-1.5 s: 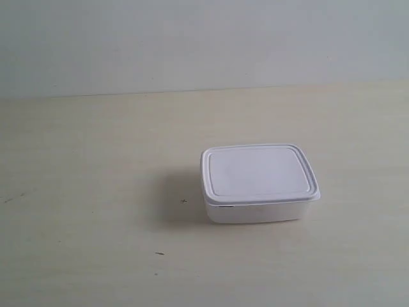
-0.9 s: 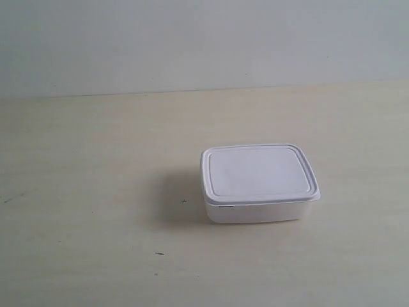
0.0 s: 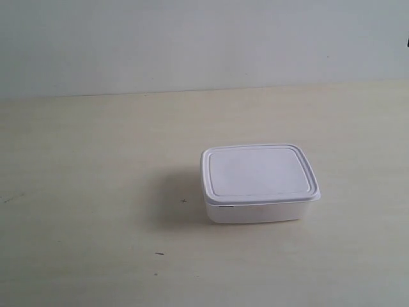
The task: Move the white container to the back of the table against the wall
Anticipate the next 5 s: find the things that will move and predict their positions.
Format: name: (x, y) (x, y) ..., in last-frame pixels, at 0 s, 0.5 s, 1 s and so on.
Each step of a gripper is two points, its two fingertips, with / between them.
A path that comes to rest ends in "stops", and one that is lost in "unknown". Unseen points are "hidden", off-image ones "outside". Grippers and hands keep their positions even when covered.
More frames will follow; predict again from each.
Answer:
white lidded container: (259, 183) (259, 183) (259, 183) (259, 183) (258, 178) (251, 157) (247, 140) (242, 124) (237, 110) (235, 102) (231, 95)
robot's left gripper: outside (132, 124)/(133, 124) (243, 251)/(244, 252) (265, 258)/(266, 258) (249, 233)/(251, 234) (251, 189)/(252, 189) (246, 168)/(247, 168) (239, 142)/(240, 142) (226, 134)/(227, 134) (222, 121)/(223, 121) (222, 124)/(223, 124)
robot's right gripper: outside (329, 107)/(330, 108) (317, 231)/(317, 231) (299, 240)/(299, 240) (296, 221)/(297, 221) (277, 190)/(277, 190) (268, 168)/(269, 169) (255, 141)/(256, 141) (249, 132)/(250, 132) (244, 121)/(245, 121) (239, 114)/(240, 115)

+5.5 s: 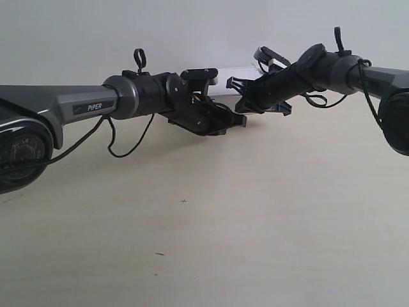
robot's left gripper: (226, 131)/(227, 131) (226, 133)/(227, 133) (215, 125)/(216, 125) (194, 124)/(195, 124) (123, 90)/(125, 90) outside outside outside outside stops
robot's right gripper: (237, 110)/(237, 110) (229, 108)/(229, 108) (236, 107)/(236, 107) (255, 81)/(255, 81) (295, 41)/(296, 41) outside outside outside outside outside outside

